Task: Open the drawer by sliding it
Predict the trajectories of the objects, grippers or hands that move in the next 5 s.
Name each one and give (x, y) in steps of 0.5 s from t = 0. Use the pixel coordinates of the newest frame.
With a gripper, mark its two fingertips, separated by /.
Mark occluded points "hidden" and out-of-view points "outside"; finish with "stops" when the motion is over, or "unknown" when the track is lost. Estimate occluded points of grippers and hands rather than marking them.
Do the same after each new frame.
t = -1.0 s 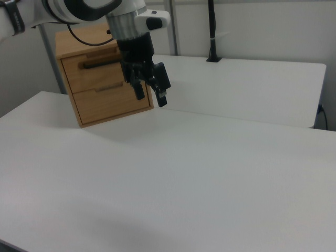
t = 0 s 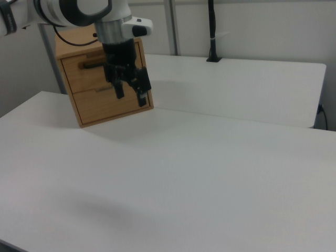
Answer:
gripper: (143, 104)/(123, 98) (129, 104)/(111, 95) (120, 102)/(108, 87) (119, 88)/(112, 68) (113, 81)/(108, 60) (107, 77)/(101, 58) (108, 75)/(102, 58) (109, 74)/(104, 60) (106, 68)/(104, 63) (107, 67)/(106, 64) (113, 64)/(113, 62)

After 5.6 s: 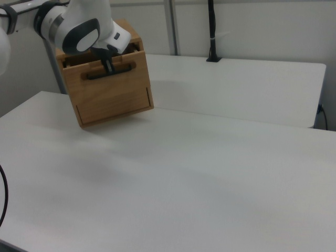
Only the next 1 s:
gripper: (109, 71)/(109, 70) (114, 98)/(108, 90) (135, 110)/(115, 106)

